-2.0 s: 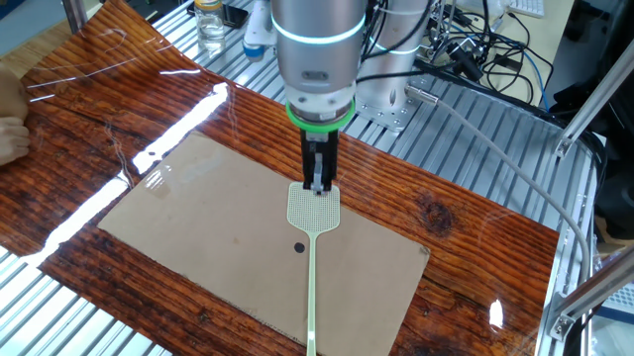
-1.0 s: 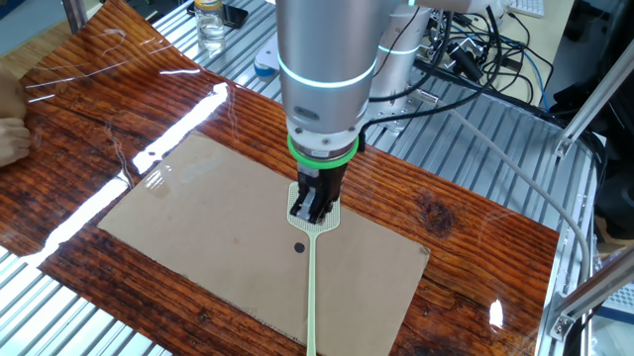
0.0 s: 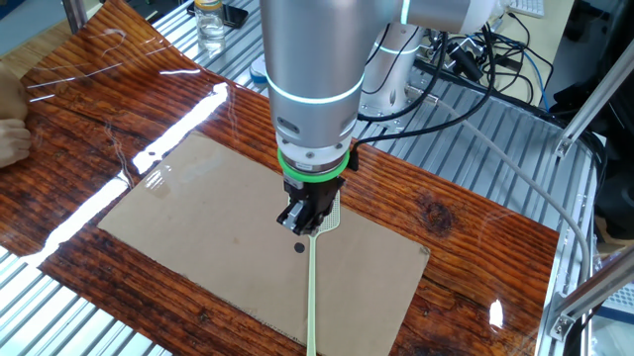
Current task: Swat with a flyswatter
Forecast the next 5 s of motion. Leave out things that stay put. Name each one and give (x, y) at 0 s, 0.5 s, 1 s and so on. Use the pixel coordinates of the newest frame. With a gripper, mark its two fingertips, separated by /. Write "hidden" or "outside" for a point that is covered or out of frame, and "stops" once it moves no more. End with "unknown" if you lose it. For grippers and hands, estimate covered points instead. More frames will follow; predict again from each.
gripper: (312, 230)/(312, 230) (312, 230)/(312, 230) (312, 230)/(312, 230) (312, 228)/(312, 228) (311, 232)/(311, 232) (313, 234)/(313, 234) (306, 259)/(315, 253) (304, 267)/(314, 260) (303, 273)/(312, 266) (301, 280)/(310, 273) (300, 285)/(310, 279)

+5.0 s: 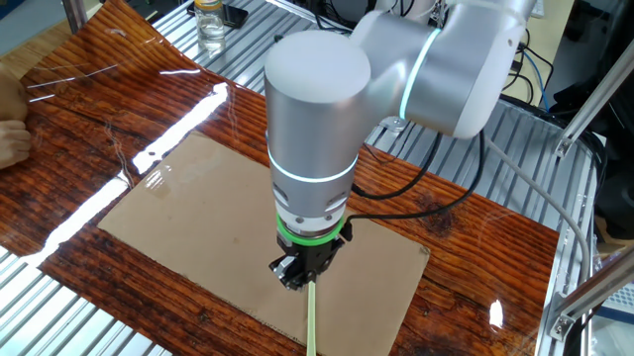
gripper: (299, 287)/(309, 280) (297, 291)/(310, 283) (295, 292)/(314, 281) (295, 294)/(314, 283) (298, 296)/(317, 285) (300, 299)/(319, 288) (303, 300)/(322, 290) stops

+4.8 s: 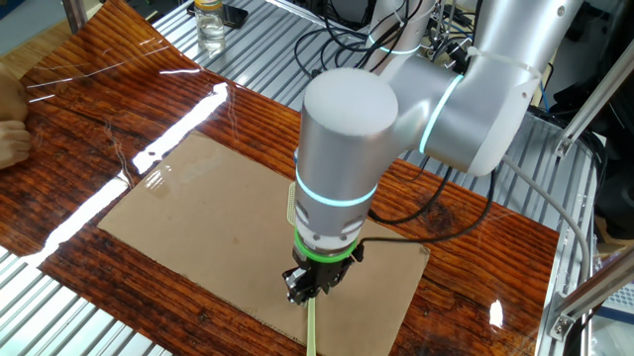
light green flyswatter: (312, 275) (312, 275) (312, 275) (302, 277) (296, 279) (296, 279) (296, 279) (296, 279) (294, 281) (294, 286) (297, 289)
gripper: (303, 301)/(322, 291) (302, 304)/(321, 294) (302, 303)/(321, 294) (300, 309)/(318, 300) (304, 308)/(318, 301) (304, 308)/(318, 301) (304, 308)/(318, 301) (304, 308)/(318, 301) (308, 307)/(313, 304) (311, 302)/(314, 299) (313, 302)/(316, 297)

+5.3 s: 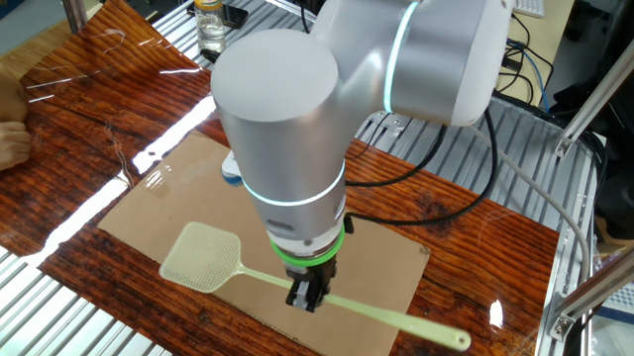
light green flyswatter: (303, 289) (308, 281) (317, 271) (325, 258) (332, 245) (341, 232) (350, 219) (361, 207) (361, 209) (363, 212) (365, 214)
gripper: (318, 298)/(320, 293) (329, 286)/(330, 281) (343, 272)/(342, 267) (355, 252)/(354, 248) (364, 237)/(362, 233) (374, 219)/(373, 215) (388, 206)/(386, 202) (393, 197)/(391, 194) (393, 200)/(391, 196) stops

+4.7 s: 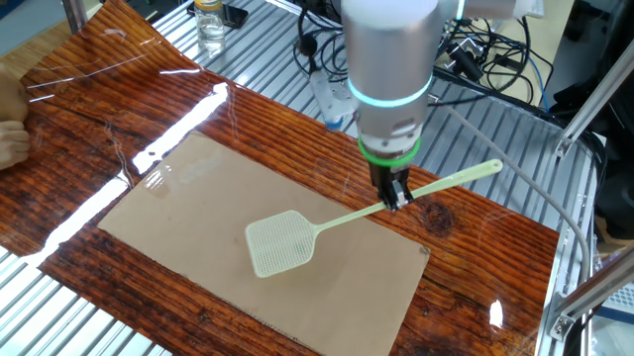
light green flyswatter: (364, 213) (366, 215) (364, 216) (362, 221) (360, 228) (359, 234) (356, 235) (352, 236) (349, 234) (349, 229) (353, 222)
gripper: (393, 205)/(391, 201) (393, 207)/(391, 203) (393, 204)/(391, 200) (392, 206)/(390, 203) (390, 209)/(386, 205) (387, 209)/(383, 206) stops

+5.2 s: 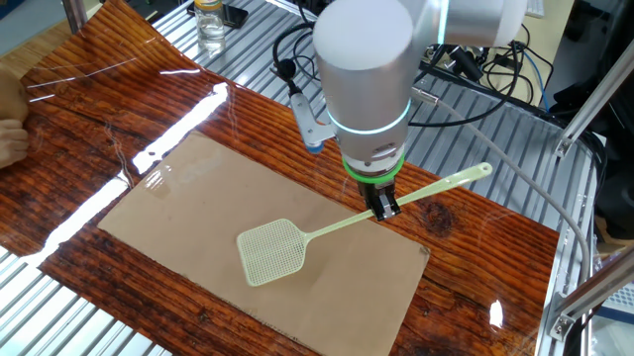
light green flyswatter: (355, 220) (355, 220) (356, 220) (356, 220) (360, 215) (360, 213) (352, 218) (351, 218) (354, 217) (369, 212) (386, 207)
gripper: (382, 211)/(380, 207) (382, 211)/(380, 207) (382, 211)/(381, 207) (382, 211)/(380, 207) (386, 206)/(384, 202) (386, 207)/(384, 203) (376, 213)/(375, 209) (377, 211)/(375, 207) (381, 210)/(379, 206) (395, 205)/(393, 201) (411, 201)/(410, 197)

